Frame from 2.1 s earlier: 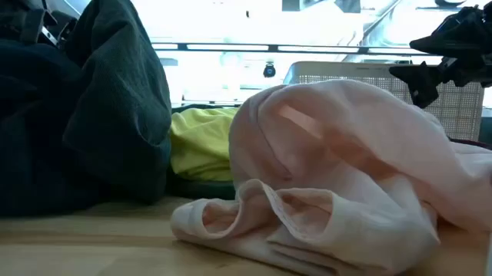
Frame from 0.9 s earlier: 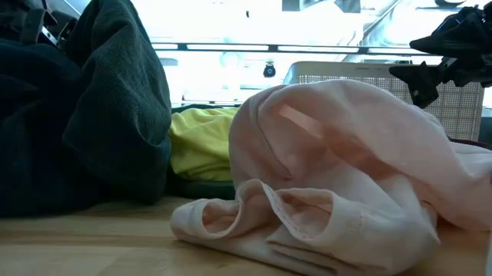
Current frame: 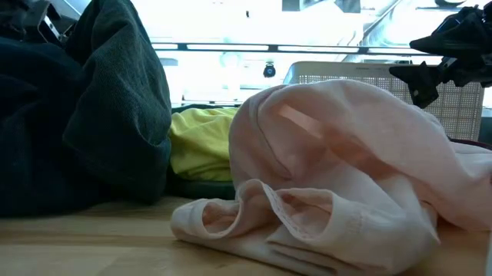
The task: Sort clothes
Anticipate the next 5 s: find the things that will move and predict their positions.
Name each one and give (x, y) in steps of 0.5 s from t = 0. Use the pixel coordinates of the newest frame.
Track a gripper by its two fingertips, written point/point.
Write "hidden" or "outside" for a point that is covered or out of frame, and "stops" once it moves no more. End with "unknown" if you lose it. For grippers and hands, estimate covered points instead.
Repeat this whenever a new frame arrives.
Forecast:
maroon garment: (419, 163) (419, 163) (419, 163) (419, 163) (419, 163) (419, 163) (419, 163) (419, 163) (419, 163) (419, 163) (407, 127)
dark green towel: (85, 123) (85, 123) (85, 123) (85, 123) (85, 123) (80, 123) (72, 124) (68, 124) stops
robot's left gripper: (128, 68)/(128, 68) (131, 33)/(131, 32) (175, 23)/(175, 23) (212, 8)/(212, 8) outside (203, 87)/(203, 87) (133, 103)/(133, 103) (254, 5)/(254, 5) (377, 55)/(381, 48) (375, 139)/(377, 140) (371, 162)/(372, 163)

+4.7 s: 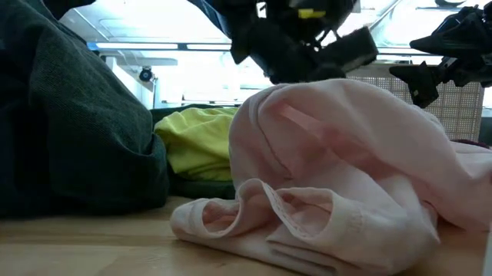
maroon garment: (419, 163) (398, 102) (382, 15) (343, 43) (319, 60) hidden hidden hidden hidden hidden hidden
dark green towel: (68, 124) (68, 124) (68, 124) (68, 124) (68, 124) (68, 124) (68, 124) (69, 124) (73, 124) (77, 124) (80, 124)
robot's left gripper: (373, 158)/(376, 161) (355, 165)/(355, 165) outside outside (307, 64)/(310, 63) (317, 4)/outside outside outside outside outside (326, 43)/(324, 25)

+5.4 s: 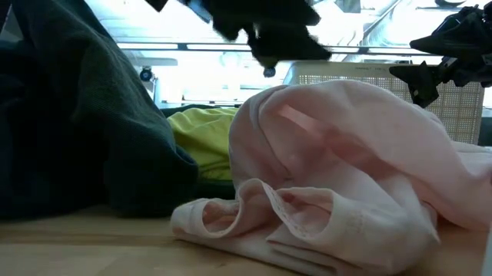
pink baby garment: (338, 178) (337, 182) (334, 184) (344, 163) (382, 76) (358, 27) (324, 50) hidden hidden hidden hidden
robot's left gripper: (333, 64)/(323, 34) (363, 172)/(357, 161) (343, 216)/(332, 214) (338, 202)/(337, 202) (365, 19)/(365, 18) outside (313, 59)/(315, 59) (320, 71)/(327, 70) (306, 5)/(308, 1) outside (217, 28)/(218, 29)

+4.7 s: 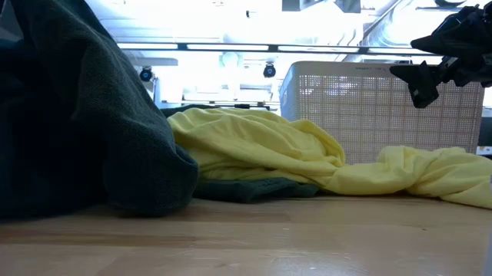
white garment: (490, 257) (490, 257) (490, 257) (490, 257) (490, 257) (490, 257) (490, 257) (490, 257) (479, 207) (461, 124) (394, 87)
robot's left gripper: outside (200, 43)/(201, 42) (220, 59)/(223, 55) (290, 82)/(295, 75) (308, 63)/(312, 56) (284, 53)/(288, 46) (384, 36)/(388, 16) outside outside (483, 108)/(488, 105) outside

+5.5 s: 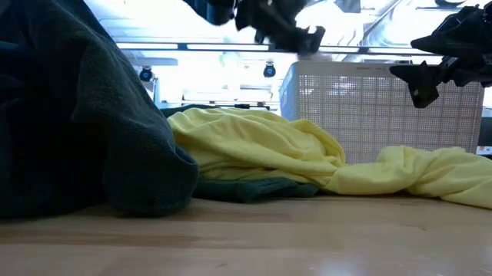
robot's left gripper: (307, 52)/(307, 52) (303, 67)/(309, 66) (310, 48)/(321, 46) outside outside (399, 19)/(429, 2) (294, 33)/(311, 16) (288, 31)/(305, 16) (286, 32)/(303, 16) (286, 29)/(303, 13) (286, 33)/(303, 18)
robot's right gripper: (411, 48)/(391, 70) (411, 48)/(391, 70) (411, 48)/(391, 70) (411, 48)/(391, 70) (411, 48)/(391, 70) (410, 36)/(390, 61) outside/(392, 25) outside outside outside outside

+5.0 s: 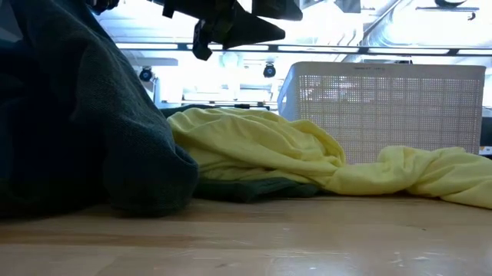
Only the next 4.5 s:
robot's left gripper: (286, 33)/(303, 18) (287, 34)/(303, 20) (290, 32)/(306, 16) (293, 28)/(310, 10) (293, 27)/(310, 9) (293, 28)/(310, 10) (291, 29)/(308, 12) (268, 16)/(285, 3) (223, 29)/(234, 19) (204, 91)/(211, 87)
robot's right gripper: outside outside outside outside (350, 53)/(350, 53) (354, 102)/(355, 103) (355, 67)/(356, 71) outside (423, 14)/(392, 33) (418, 36)/(389, 53)

